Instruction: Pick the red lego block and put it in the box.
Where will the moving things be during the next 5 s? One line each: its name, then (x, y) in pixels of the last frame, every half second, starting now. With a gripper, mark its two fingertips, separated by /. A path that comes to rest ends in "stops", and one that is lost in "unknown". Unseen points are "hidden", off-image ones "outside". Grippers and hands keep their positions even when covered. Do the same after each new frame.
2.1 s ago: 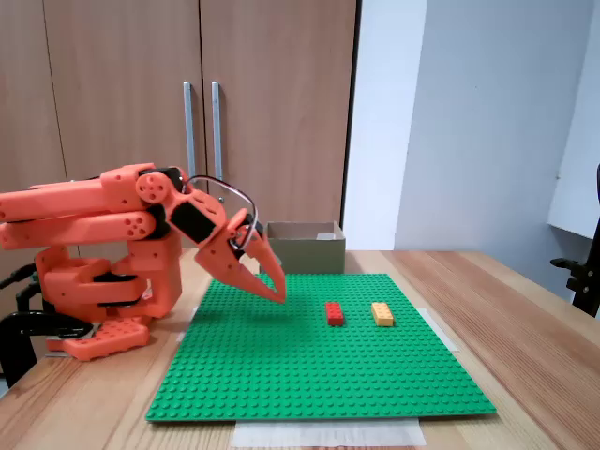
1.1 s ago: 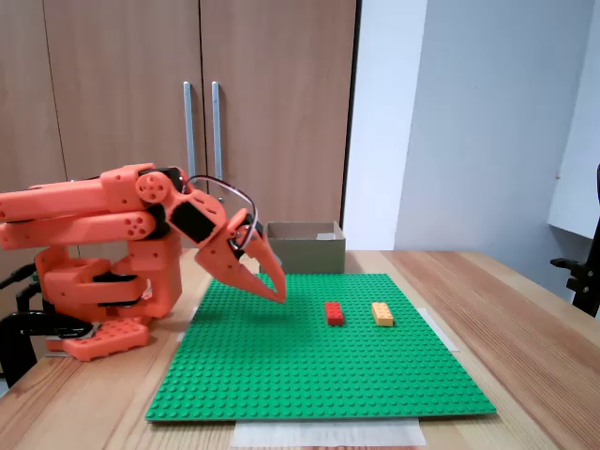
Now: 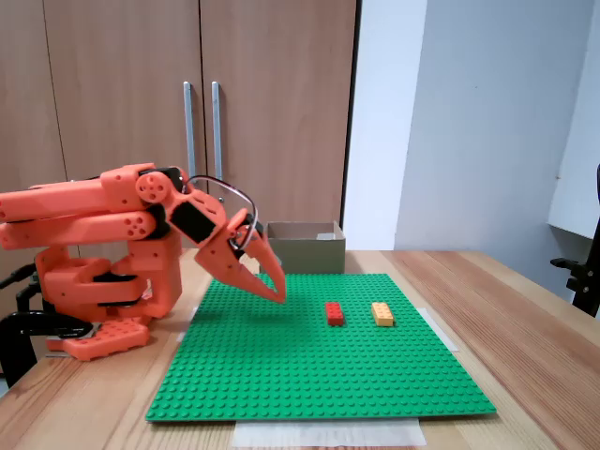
gripper: (280, 309)/(280, 309) (280, 309)/(280, 309) (280, 309)/(280, 309) (280, 309)/(280, 309) (280, 309)/(280, 309) (280, 309)/(280, 309) (280, 309)/(280, 309) (280, 309)/(280, 309) (278, 306)/(278, 306) (265, 276)/(265, 276) (288, 228)/(288, 228)

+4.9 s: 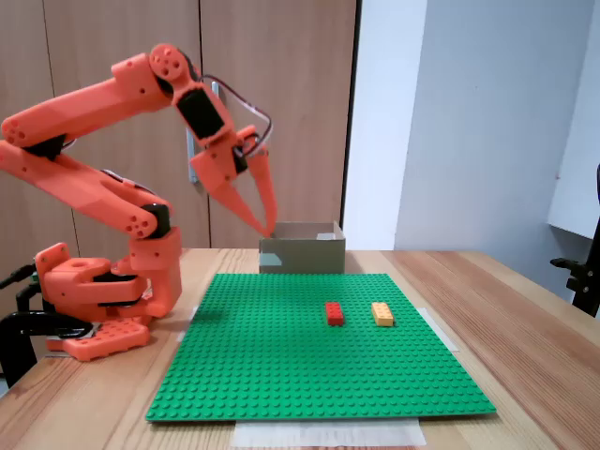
gripper: (277, 234)/(277, 234) (317, 237)/(317, 237) (322, 244)/(322, 244) (320, 263)/(320, 263) (322, 283)/(322, 283) (327, 289)/(327, 289) (332, 295)/(332, 295) (334, 292)/(334, 292) (335, 293)/(335, 293) (337, 304)/(345, 302) (338, 305)/(350, 302)

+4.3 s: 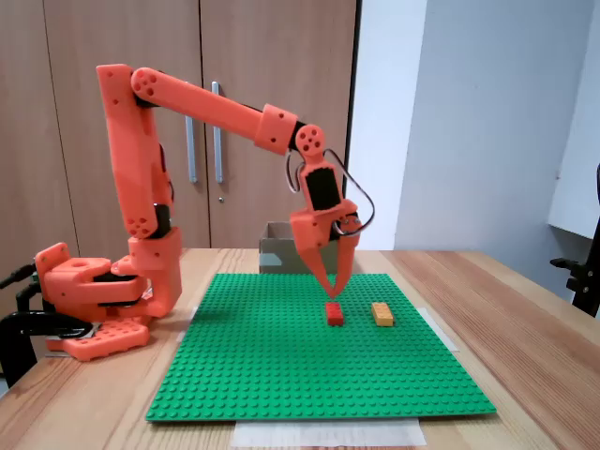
gripper: (337, 299)/(337, 299) (338, 305)/(350, 302) (334, 305)/(348, 303) (327, 307)/(348, 305) (323, 316)/(353, 315) (322, 321)/(352, 320) stops

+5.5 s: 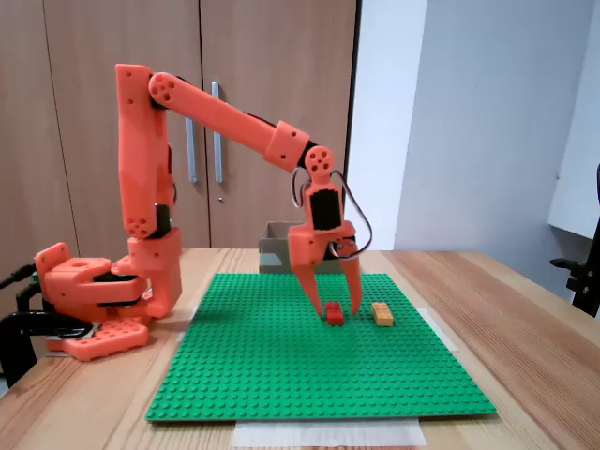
red lego block: (334, 314) (332, 313) (330, 312) (331, 297) (330, 266) (322, 219) (307, 200) (304, 189) (301, 182) (300, 191) (301, 205)
gripper: (325, 319)/(351, 318) (326, 318)/(348, 317) (327, 320)/(337, 319) (328, 308)/(339, 307) (328, 276)/(339, 274) (321, 229)/(330, 225) (305, 206)/(313, 202) (301, 195)/(308, 190) (297, 185)/(303, 180) (297, 196)/(302, 192) (296, 211)/(302, 207)

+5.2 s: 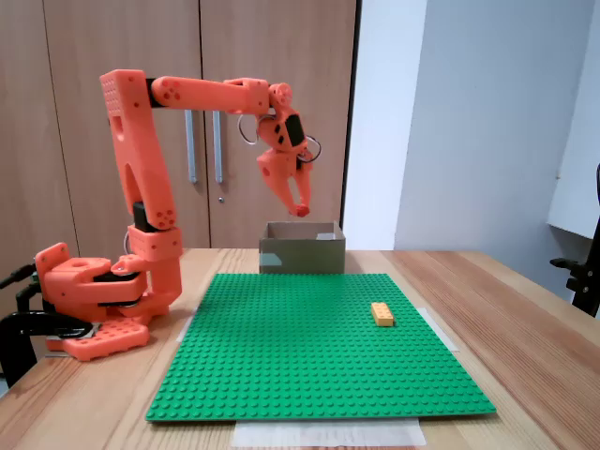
red lego block: (302, 210) (303, 216) (304, 231) hidden hidden hidden hidden hidden hidden hidden hidden
gripper: (297, 215)/(303, 211) (299, 222)/(304, 218) (300, 239)/(305, 236) (299, 246)/(319, 239) (298, 215)/(316, 205) (327, 210)/(327, 209) (328, 245)/(329, 245) (317, 263)/(317, 263) (303, 276)/(303, 276) (294, 299)/(294, 299) (289, 306)/(289, 306)

